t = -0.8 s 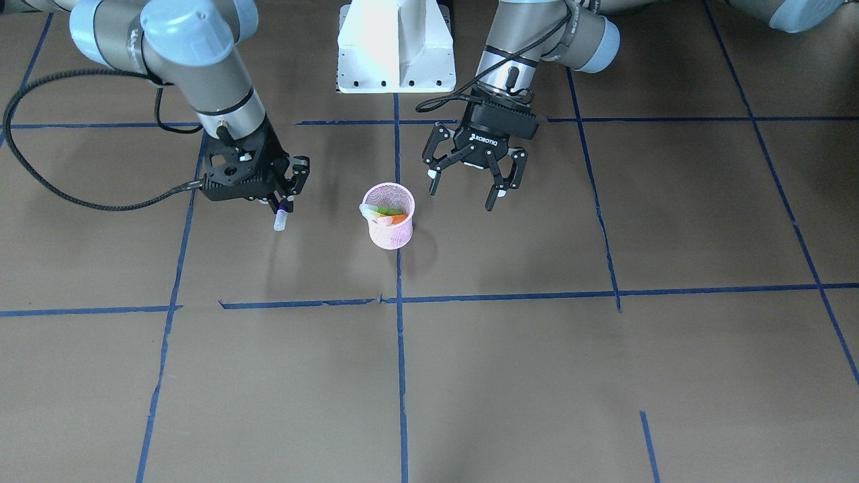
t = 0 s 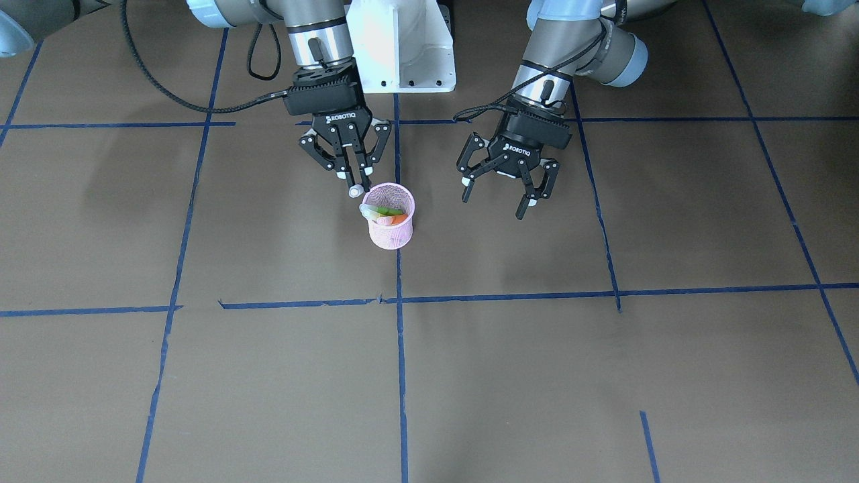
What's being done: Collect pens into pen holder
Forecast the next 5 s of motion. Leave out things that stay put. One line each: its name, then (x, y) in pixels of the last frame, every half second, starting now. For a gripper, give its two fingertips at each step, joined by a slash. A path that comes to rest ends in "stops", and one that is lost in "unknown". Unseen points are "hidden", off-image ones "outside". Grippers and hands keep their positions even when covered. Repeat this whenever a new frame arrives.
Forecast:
purple highlighter pen: (354, 185) (370, 192) (386, 200) (390, 208) (394, 217) stops
robot's left gripper: (515, 218)/(466, 202) (517, 219)/(468, 204) (517, 220)/(468, 204) (519, 220)/(469, 205) (557, 237)/(507, 221) (643, 258)/(593, 241) (790, 261)/(732, 244) outside/(839, 214) outside outside outside
robot's right gripper: (366, 191)/(356, 193) (392, 197)/(382, 199) (399, 204)/(386, 206) (416, 191)/(365, 200) (365, 213)/(311, 222) (230, 243)/(173, 252) (58, 267)/outside outside outside outside outside

